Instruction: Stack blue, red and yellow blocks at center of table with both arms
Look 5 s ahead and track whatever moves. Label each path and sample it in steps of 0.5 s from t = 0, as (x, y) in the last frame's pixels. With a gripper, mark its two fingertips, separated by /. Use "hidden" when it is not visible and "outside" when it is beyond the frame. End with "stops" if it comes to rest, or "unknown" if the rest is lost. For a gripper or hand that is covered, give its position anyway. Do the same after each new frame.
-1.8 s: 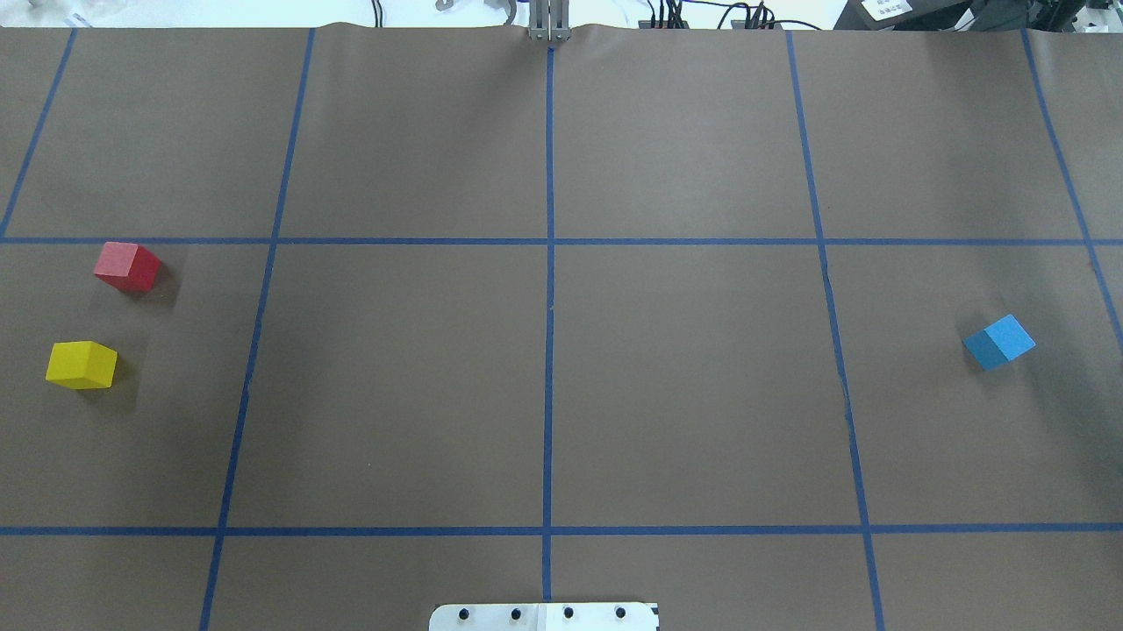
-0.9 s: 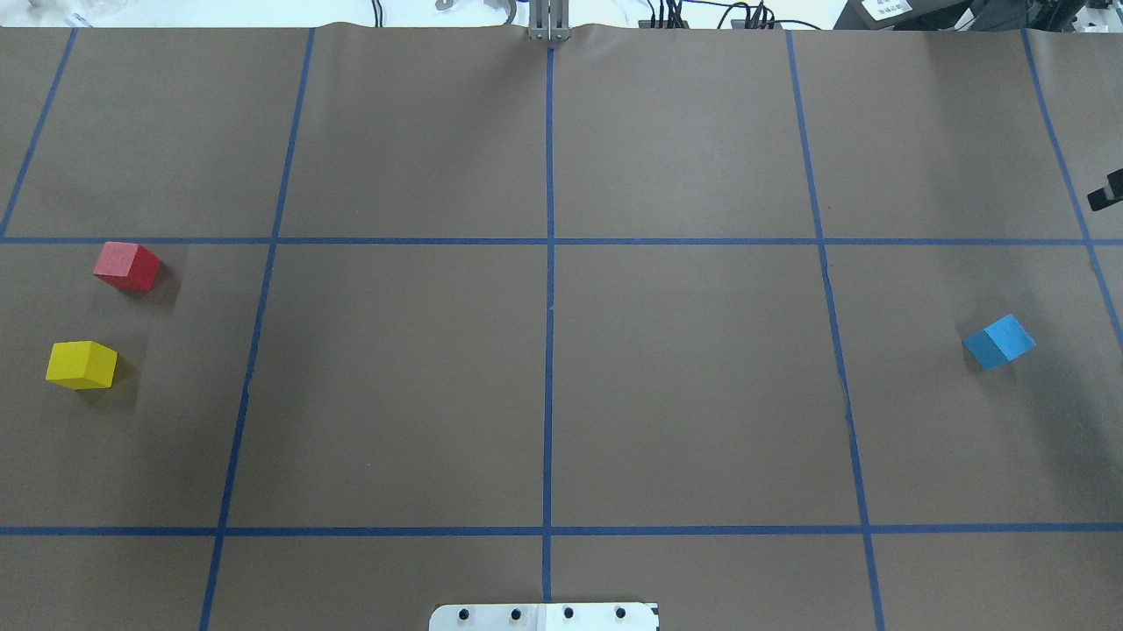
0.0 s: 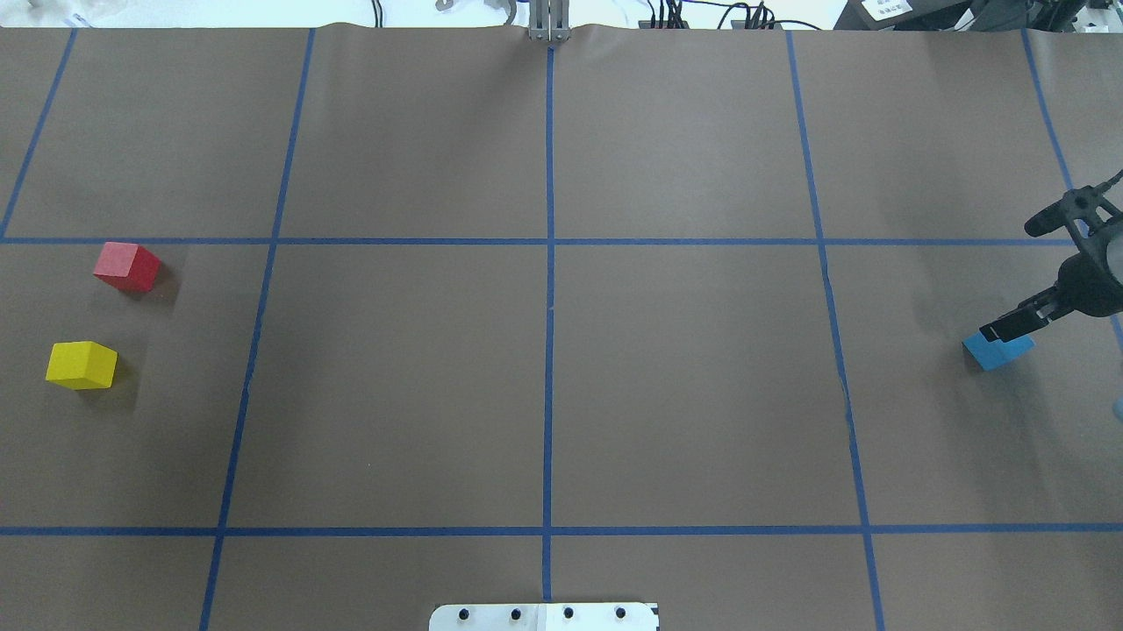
blue block: (998, 342) (998, 342) (996, 343) (972, 310) (847, 265) (658, 245) (549, 241) (548, 255) (547, 268) (546, 275) (546, 277)
robot's right gripper: (987, 334)/(1033, 306) (991, 353)/(1037, 323) (980, 360)/(1018, 334) (977, 329)/(1003, 314) (841, 259)/(874, 257) (617, 240)/(653, 246) (530, 240)/(566, 245) (529, 257)/(564, 262) (533, 266)/(568, 270) (530, 274)/(565, 278) (531, 279)/(565, 281)

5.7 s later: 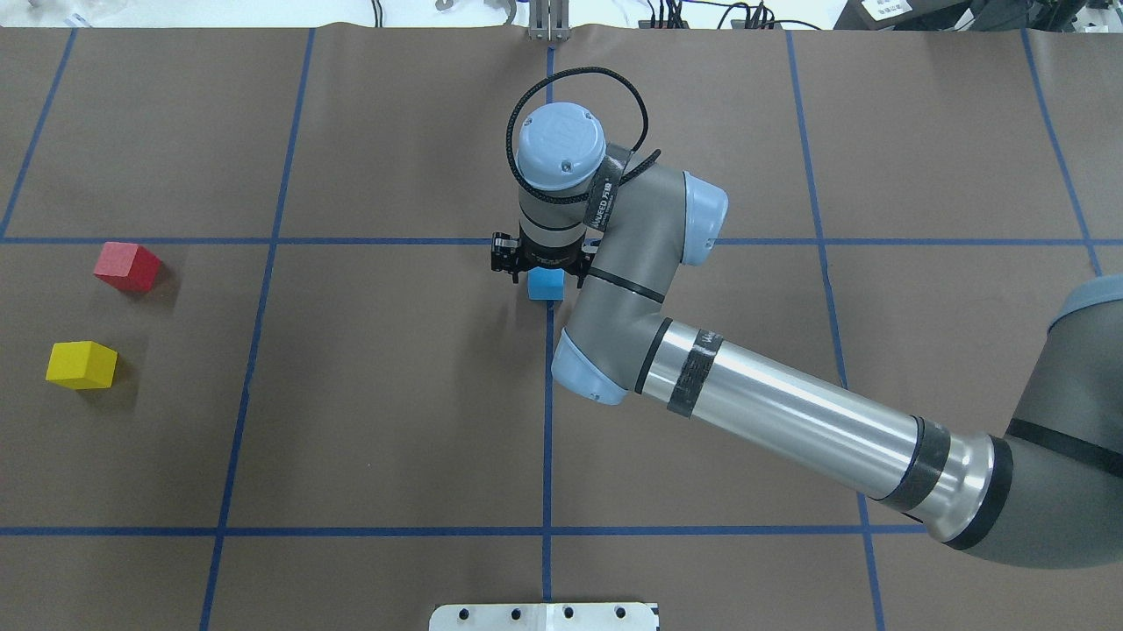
red block: (126, 266) (126, 266) (126, 266) (126, 266) (126, 266) (128, 267) (132, 267) (136, 268) (238, 257) (376, 242) (514, 226)
robot's left gripper: outside outside outside/(23, 267) (0, 278)/(68, 278) (20, 258)/(87, 261) (48, 246)/(111, 250) (87, 253)/(144, 261) (108, 262)/(158, 271) (162, 235)/(195, 238) (331, 212)/(365, 203) (505, 221)/(543, 211)
robot's right gripper: (521, 279)/(577, 283) (521, 254)/(586, 259) (631, 248)/(697, 258) (723, 259)/(788, 264) (792, 259)/(856, 259) (853, 256)/(918, 256) (891, 279)/(953, 280) (894, 281)/(956, 282) (894, 280)/(956, 280) (918, 269)/(980, 269) (988, 270)/(1051, 267)

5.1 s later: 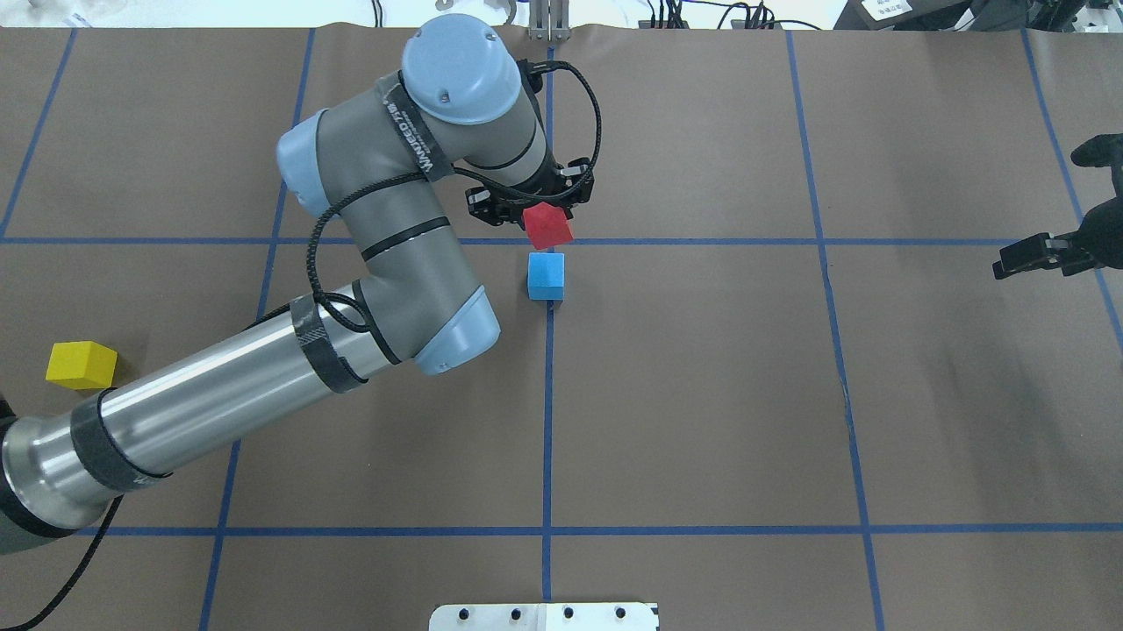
red block: (546, 223) (552, 248) (559, 270) (552, 269) (547, 264) stops
robot's left gripper: (526, 222)/(564, 213) (530, 231)/(569, 227) (541, 266)/(580, 266) (536, 262)/(574, 265) (531, 257)/(569, 261) stops

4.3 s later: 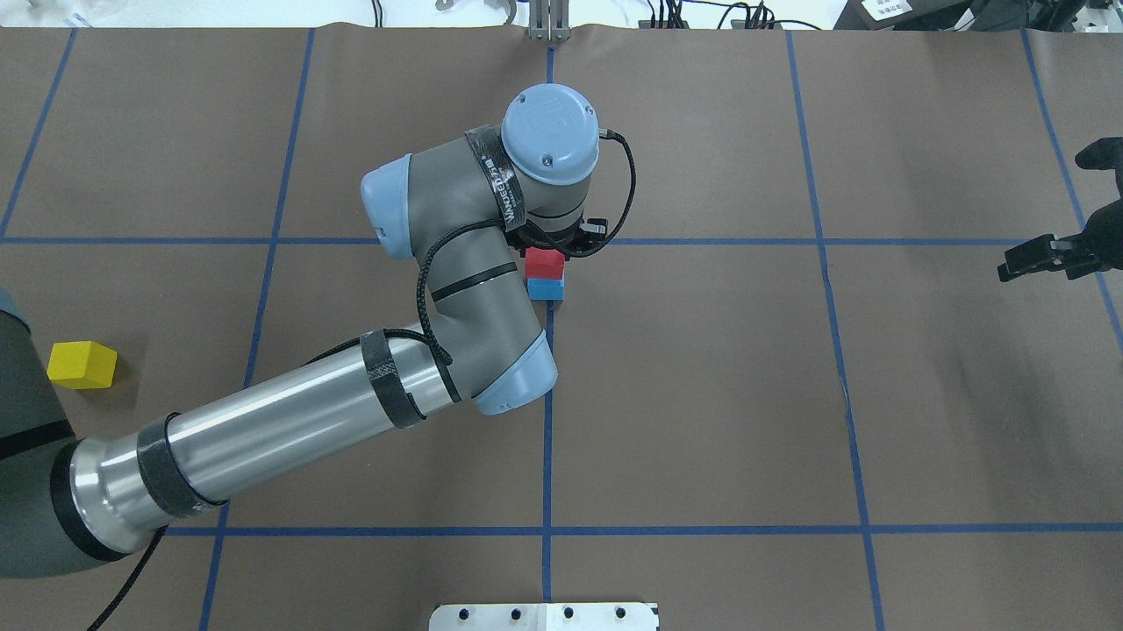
yellow block: (81, 365) (81, 365) (81, 365) (81, 365) (81, 365) (81, 365) (81, 365) (81, 365) (82, 365) (145, 329) (334, 231)
robot's left gripper: (528, 251)/(566, 254) (527, 253)/(565, 256) (513, 250)/(578, 256) (487, 239)/(557, 244) (293, 289)/(365, 298) (79, 360)/(146, 369) (14, 371)/(82, 374) (42, 357)/(107, 357) (59, 354)/(106, 354) (120, 325)/(157, 325) (313, 208)/(356, 205)
robot's right gripper: (1004, 275)/(1067, 273) (1003, 275)/(1066, 272) (1002, 274)/(1065, 272) (999, 272)/(1062, 270) (994, 268)/(1057, 265) (978, 258)/(1035, 253) (973, 262)/(1027, 256) stops

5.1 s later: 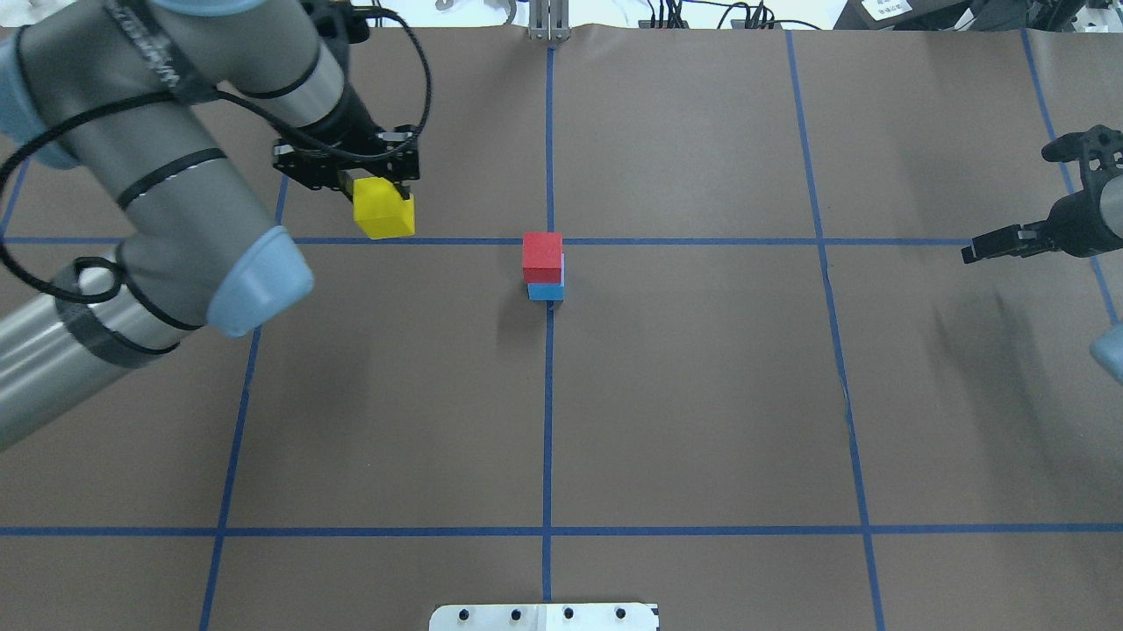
yellow block: (382, 207) (455, 213) (528, 218) (540, 226) (543, 235) stops
robot's left gripper: (362, 196)/(405, 193) (493, 179)/(535, 177) (516, 209)/(556, 208) (521, 220)/(561, 219) (522, 226)/(562, 225) (526, 231)/(565, 231) (513, 228)/(577, 228) (495, 218)/(570, 217) (280, 222)/(357, 235) (0, 192)/(71, 215) outside
robot's right gripper: (966, 257)/(1020, 251) (963, 253)/(1017, 247) (963, 253)/(1016, 247) (964, 254)/(1017, 248) (964, 255)/(1018, 249) (965, 255)/(1018, 249) (964, 255)/(1018, 250) (960, 251)/(1013, 245) (967, 218)/(1021, 216) (1004, 184)/(1059, 186) (1067, 155)/outside

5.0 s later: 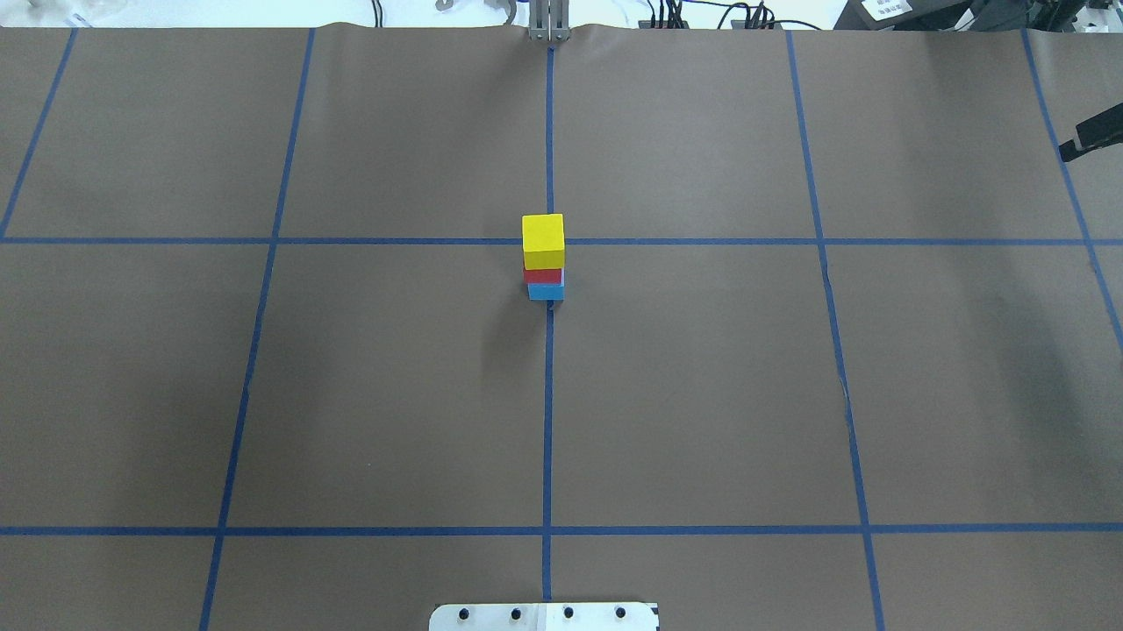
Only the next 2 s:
robot's right gripper: (1065, 155)/outside (1084, 155)/outside (1093, 151)/outside (1101, 166)/outside (1099, 169)/outside

